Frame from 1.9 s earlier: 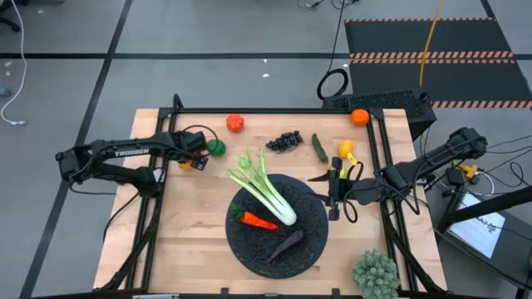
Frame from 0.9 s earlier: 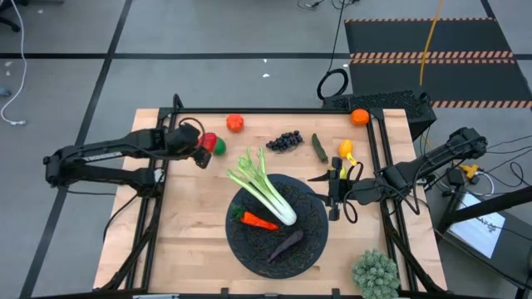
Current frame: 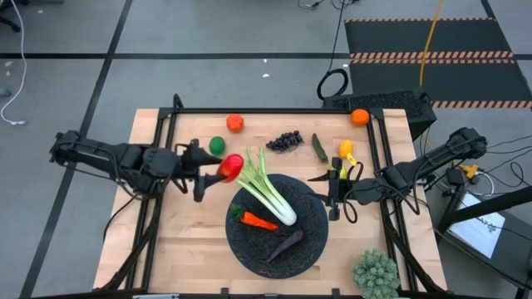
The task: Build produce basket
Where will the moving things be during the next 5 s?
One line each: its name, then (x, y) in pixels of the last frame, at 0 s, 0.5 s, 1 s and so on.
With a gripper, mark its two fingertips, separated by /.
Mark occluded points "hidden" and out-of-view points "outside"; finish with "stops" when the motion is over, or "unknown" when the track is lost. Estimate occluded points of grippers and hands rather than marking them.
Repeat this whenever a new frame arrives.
red-yellow mango: (230, 168) (251, 194) (270, 217) (282, 224) (283, 230) (278, 234) (274, 238) stops
yellow-green pear: (338, 173) (338, 173) (338, 173) (338, 173) (338, 173) (338, 173) (338, 173) (338, 173) (338, 173) (335, 174) (325, 178)
robot's left gripper: (226, 162)/(228, 176) (248, 190)/(248, 205) (267, 209)/(267, 224) (277, 217)/(278, 232) (278, 214)/(279, 234) (260, 188)/(261, 207) (243, 162)/(245, 176) stops
robot's right gripper: (308, 192)/(308, 181) (307, 192)/(309, 181) (307, 192)/(309, 181) (307, 192)/(309, 181) (307, 192)/(309, 181) (308, 189)/(309, 179) (323, 177)/(329, 169) (332, 183)/(341, 169) (332, 179)/(342, 164) (331, 177)/(340, 165) (320, 178)/(327, 167)

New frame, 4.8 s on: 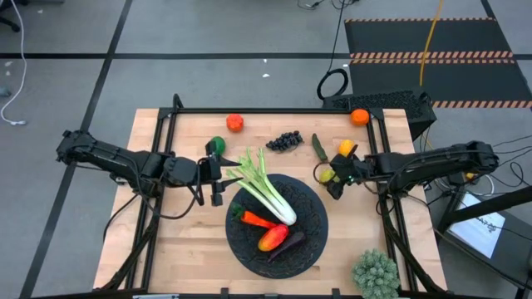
yellow-green pear: (330, 177) (318, 180) (308, 189) (303, 198) (303, 198) (303, 198) (304, 201) (306, 203) (306, 205) (305, 211) (300, 211)
robot's left gripper: (242, 165)/(243, 177) (242, 165)/(243, 177) (241, 165)/(242, 178) (241, 165)/(242, 178) (241, 165)/(242, 178) (241, 165)/(242, 178) (238, 173)/(240, 185) (237, 175)/(240, 188) (238, 168)/(241, 180) stops
robot's right gripper: (324, 183)/(332, 172) (314, 181)/(319, 168) (309, 195)/(310, 179) (307, 207)/(305, 186) (307, 209)/(305, 188) (307, 209)/(305, 188) (307, 208)/(305, 188) (311, 209)/(306, 192) (312, 212)/(307, 195) (309, 219)/(304, 200) (297, 219)/(295, 200)

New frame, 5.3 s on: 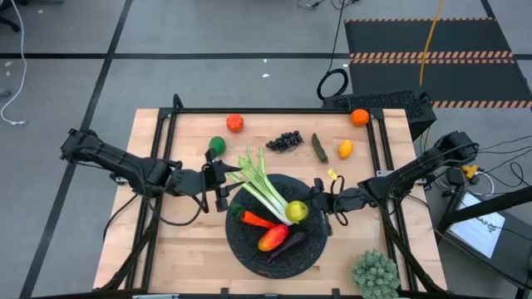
yellow-green pear: (297, 212) (297, 215) (301, 223) stops
green lime: (217, 146) (217, 146) (217, 146) hidden (217, 146) (217, 146) hidden (220, 142) (221, 142) (223, 148) (224, 161)
robot's left gripper: (242, 169)/(245, 181) (242, 163)/(246, 174) (229, 147)/(236, 158) (216, 134)/(227, 144) (209, 140)/(221, 147) (204, 140)/(220, 148) (209, 141)/(224, 148) (214, 142)/(226, 148) (216, 136)/(227, 145) (220, 141)/(227, 154) (223, 160)/(223, 177)
robot's right gripper: (299, 221)/(296, 202) (299, 223)/(296, 202) (303, 220)/(300, 199) (308, 215)/(304, 194) (309, 206)/(307, 185) (306, 200)/(306, 178) (306, 198)/(306, 177) (306, 198)/(306, 177) (306, 198)/(306, 177) (306, 198)/(306, 177) (305, 202)/(305, 182)

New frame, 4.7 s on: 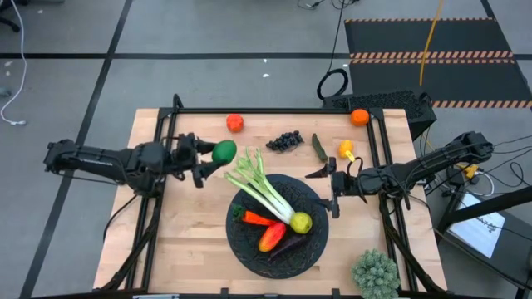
green lime: (224, 152) (225, 168) (227, 181) (227, 189) (227, 191) (227, 191) (227, 191) (227, 192) (229, 194) (233, 199) (247, 211)
robot's left gripper: (223, 146)/(227, 161) (223, 164)/(222, 182) (228, 172)/(227, 194) (228, 180)/(229, 202) (226, 184)/(229, 202) (225, 187)/(230, 199) (225, 186)/(229, 201) (227, 183)/(228, 205) (229, 182)/(226, 206) (229, 185)/(225, 207) (255, 197)/(254, 220)

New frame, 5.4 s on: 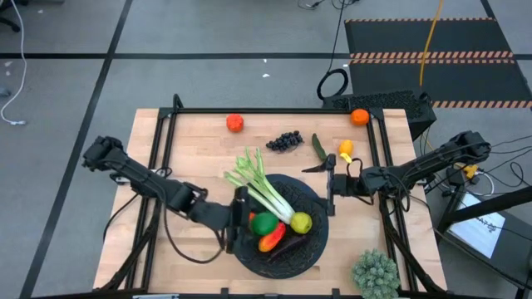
green lime: (264, 223) (263, 233) (260, 233) (255, 234) stops
yellow lemon: (345, 149) (345, 149) (345, 149) (345, 149) (345, 149) hidden hidden hidden hidden (341, 148) (325, 153)
robot's left gripper: (265, 213)/(263, 235) (263, 225)/(261, 245) (260, 222)/(258, 245) (257, 202)/(255, 225) (229, 157)/(234, 171) (221, 138)/(227, 149) (222, 132)/(228, 143) (223, 132)/(228, 142) (223, 132)/(228, 142) (223, 134)/(229, 144) (225, 139)/(230, 149)
robot's right gripper: (301, 194)/(302, 171) (301, 191)/(303, 169) (300, 188)/(303, 166) (300, 189)/(303, 167) (301, 187)/(305, 167) (312, 150)/(325, 139) (330, 147)/(345, 143) (338, 149)/(355, 146) (340, 151)/(354, 148) (335, 152)/(345, 149) (321, 158)/(328, 152)

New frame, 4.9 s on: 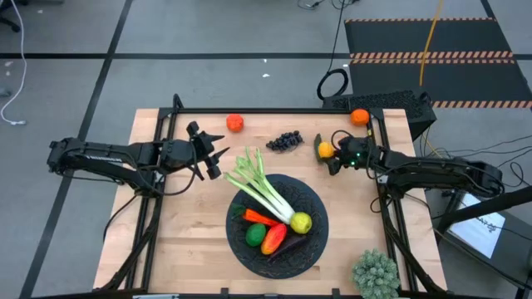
yellow lemon: (327, 150) (321, 164) (315, 177) (314, 182) (315, 184) (315, 184) (315, 181) (316, 179) stops
robot's left gripper: (225, 137)/(230, 148) (229, 155)/(232, 166) (228, 171)/(230, 182) (231, 172)/(233, 183) (239, 175)/(242, 186) stops
robot's right gripper: (322, 157)/(329, 152) (314, 167)/(318, 158) (313, 185)/(313, 172) stops

